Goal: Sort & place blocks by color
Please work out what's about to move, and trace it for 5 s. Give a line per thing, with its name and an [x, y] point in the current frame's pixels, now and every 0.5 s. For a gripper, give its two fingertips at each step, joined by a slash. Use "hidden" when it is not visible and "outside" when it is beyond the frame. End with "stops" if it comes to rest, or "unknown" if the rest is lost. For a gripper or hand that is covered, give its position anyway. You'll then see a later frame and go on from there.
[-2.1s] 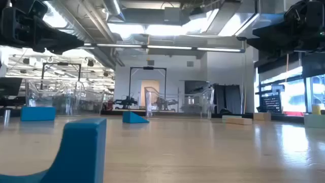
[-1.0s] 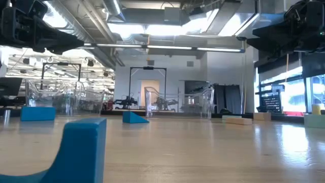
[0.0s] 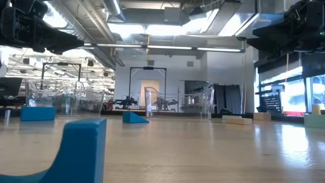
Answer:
robot's left gripper: [82, 42]/[76, 39] [82, 42]/[76, 39] [83, 12]/[78, 6] [77, 25]/[76, 18] [52, 24]/[49, 10] [47, 38]/[46, 28] [49, 69]/[58, 68] [49, 94]/[56, 101] [43, 93]/[47, 102] [39, 103]/[42, 113] [39, 107]/[43, 117]

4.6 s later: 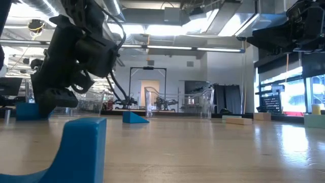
blue rectangular block: [34, 112] [32, 112] [31, 112] [53, 104] [88, 86] [107, 69] [99, 71] [82, 81] [85, 96] [87, 103] [88, 110]
robot's left gripper: [38, 105]/[41, 115] [40, 108]/[43, 117] [40, 115]/[41, 121] [59, 109]/[61, 113] [100, 85]/[104, 87] [118, 67]/[123, 68] [100, 70]/[104, 72] [86, 85]/[90, 87] [86, 96]/[92, 98] [85, 97]/[91, 99] [98, 85]/[104, 86]
robot's right gripper: [252, 34]/[247, 39] [252, 33]/[247, 39] [252, 33]/[247, 39] [250, 36]/[246, 40] [251, 45]/[248, 51] [254, 30]/[252, 37] [242, 34]/[243, 39] [238, 39]/[239, 44] stops

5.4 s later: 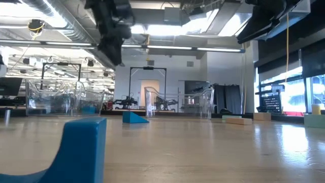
robot's left gripper: [118, 64]/[121, 62] [126, 48]/[127, 44] [123, 45]/[124, 41] stops
robot's right gripper: [238, 39]/[238, 43] [237, 38]/[239, 45] [239, 50]/[247, 55] [237, 84]/[244, 84] [230, 104]/[236, 103] [233, 113]/[239, 111] [242, 113]/[245, 110] [237, 104]/[243, 104] [243, 106]/[250, 106] [235, 112]/[242, 112] [230, 113]/[238, 113]

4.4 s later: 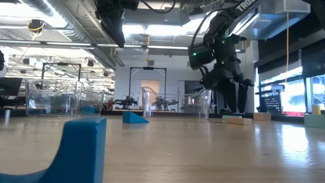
orange rectangular block: [239, 121] [239, 121] [239, 121] [239, 121] [240, 121] [232, 111] [214, 95] [191, 76] [191, 94] [188, 109] [185, 115]
robot's right gripper: [235, 112]/[243, 112] [229, 113]/[238, 113] [229, 113]/[238, 113] [237, 123]/[246, 123] [240, 128]/[247, 127] [237, 122]/[242, 121] [201, 79]/[206, 81] [186, 76]/[190, 78] [185, 102]/[189, 103] [184, 104]/[191, 106] [185, 89]/[191, 94]

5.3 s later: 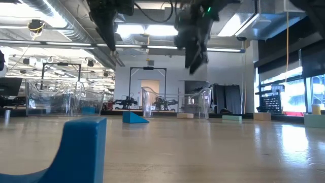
robot's left gripper: [113, 49]/[112, 45] [113, 61]/[115, 57] [125, 80]/[132, 77] [127, 103]/[133, 102] [130, 104]/[136, 104] [133, 103]/[138, 102] [133, 103]/[139, 102] [133, 104]/[137, 103] [133, 104]/[137, 103] [127, 105]/[132, 104] [128, 105]/[135, 104]
robot's right gripper: [187, 67]/[191, 72] [200, 11]/[202, 21] outside outside outside outside outside outside stops

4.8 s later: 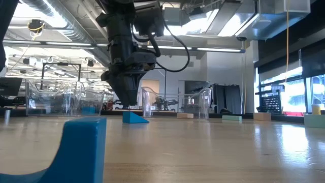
blue triangular block: [133, 118] [133, 118] [132, 118] [132, 118] [132, 118] [144, 105] [158, 89] [143, 84] [120, 81] [97, 79] [89, 84]
robot's left gripper: [127, 105]/[133, 104] [130, 106]/[136, 105] [132, 122]/[139, 122] [130, 122]/[138, 123] [130, 122]/[138, 124] [131, 123]/[136, 123] [157, 97]/[161, 94] [149, 73]/[151, 73] [127, 58]/[130, 57] [98, 77]/[101, 78] [87, 93]/[91, 94]

